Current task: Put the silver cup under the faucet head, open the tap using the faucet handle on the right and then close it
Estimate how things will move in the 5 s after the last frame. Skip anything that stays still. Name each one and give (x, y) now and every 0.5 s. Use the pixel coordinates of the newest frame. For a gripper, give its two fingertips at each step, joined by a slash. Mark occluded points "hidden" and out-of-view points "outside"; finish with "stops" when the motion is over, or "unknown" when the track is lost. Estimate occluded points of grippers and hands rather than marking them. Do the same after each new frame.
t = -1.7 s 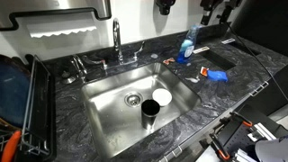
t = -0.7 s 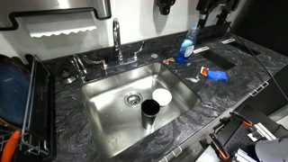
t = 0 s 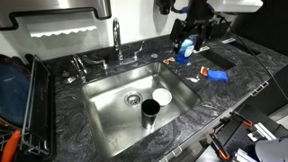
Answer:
gripper: (195, 50)/(176, 52) (195, 67)/(177, 72) (194, 70)/(177, 76) (181, 78)/(164, 86) (176, 86)/(160, 94) (170, 98)/(155, 108) (172, 99)/(157, 109) (169, 100)/(155, 109) (168, 99)/(153, 106) (168, 100)/(154, 106) (162, 104)/(152, 109)

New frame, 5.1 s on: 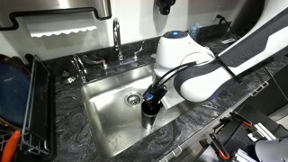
silver cup: (150, 114) (144, 117) (129, 113) (122, 105) (123, 97) (122, 93) (121, 92) (119, 91) (118, 90) (120, 90) (121, 90)
gripper: (160, 105)/(152, 110) (152, 110)/(151, 111) (134, 108)/(133, 109) (129, 99)/(128, 99) (131, 88)/(130, 89) (129, 86)/(128, 86) (128, 87)/(127, 87) (126, 85)/(125, 85) (126, 84)/(125, 85) (127, 83)/(124, 84) (130, 81)/(120, 85)

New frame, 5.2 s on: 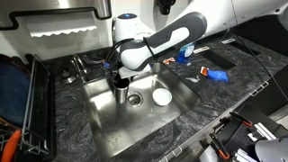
gripper: (131, 80)/(118, 84) (130, 78)/(115, 82) (128, 70)/(112, 74) (130, 64)/(113, 70) (134, 53)/(115, 60) (141, 41)/(123, 49) (152, 35)/(136, 44) (157, 34)/(141, 43) (154, 36)/(140, 46) (147, 35)/(138, 44) (151, 30)/(148, 41)

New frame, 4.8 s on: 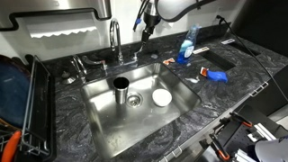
gripper: (151, 33)/(145, 43) (150, 29)/(148, 41) (147, 30)/(146, 41) (145, 33)/(145, 44) (145, 35)/(147, 47) (145, 38)/(147, 49) (143, 40)/(146, 51) (142, 41)/(145, 52) (142, 43)/(147, 53) (146, 45)/(152, 53) (148, 47)/(154, 54)

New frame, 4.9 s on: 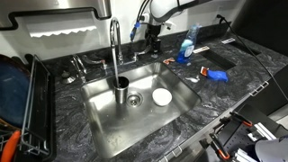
gripper: (148, 47)/(154, 54) (148, 48)/(154, 55) (145, 42)/(150, 51) (148, 38)/(152, 47) (149, 41)/(152, 49) (151, 45)/(154, 52) (150, 49)/(152, 56) (146, 50)/(149, 58) (143, 47)/(147, 57) (143, 46)/(146, 57) (144, 40)/(147, 50)

